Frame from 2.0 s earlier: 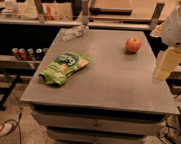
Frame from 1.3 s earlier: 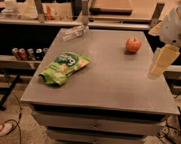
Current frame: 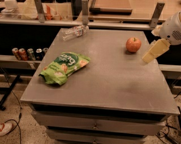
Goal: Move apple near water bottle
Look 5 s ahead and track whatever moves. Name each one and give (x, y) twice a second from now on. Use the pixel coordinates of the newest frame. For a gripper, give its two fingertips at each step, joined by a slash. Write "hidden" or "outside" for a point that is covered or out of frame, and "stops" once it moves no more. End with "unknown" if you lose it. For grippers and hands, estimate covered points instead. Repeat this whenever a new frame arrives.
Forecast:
red apple: (133, 45) (133, 45) (133, 45) (133, 45) (133, 45) (133, 45) (133, 45) (132, 45) (131, 46) (130, 41) (130, 38)
robot gripper with yellow fingers: (142, 63)/(151, 46) (138, 61)/(148, 46) (133, 57)/(143, 45) (130, 53)/(140, 43) (127, 51)/(136, 42) (124, 50)/(133, 41) (121, 51)/(131, 41) (123, 49)/(130, 42) (124, 48)/(129, 42) (124, 44)/(129, 38) (123, 40)/(128, 35)

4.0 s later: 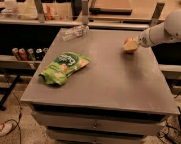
red apple: (131, 46) (130, 41) (130, 38) (127, 35) (116, 32) (106, 29) (98, 28) (91, 29) (86, 31) (84, 33) (83, 34)
robot gripper with yellow fingers: (124, 48)/(129, 42) (124, 44)/(129, 38) (123, 40)/(128, 35) (121, 37)/(125, 32) (110, 34)/(115, 29) (100, 31)/(105, 26) (92, 31)/(97, 25) (85, 32)/(90, 27) (81, 34)/(85, 29) (78, 36)/(83, 30) (77, 37)/(82, 31)

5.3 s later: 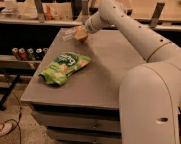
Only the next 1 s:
robot gripper with yellow fingers: (76, 38)/(81, 32) (75, 39)/(81, 32) (72, 42)/(81, 31)

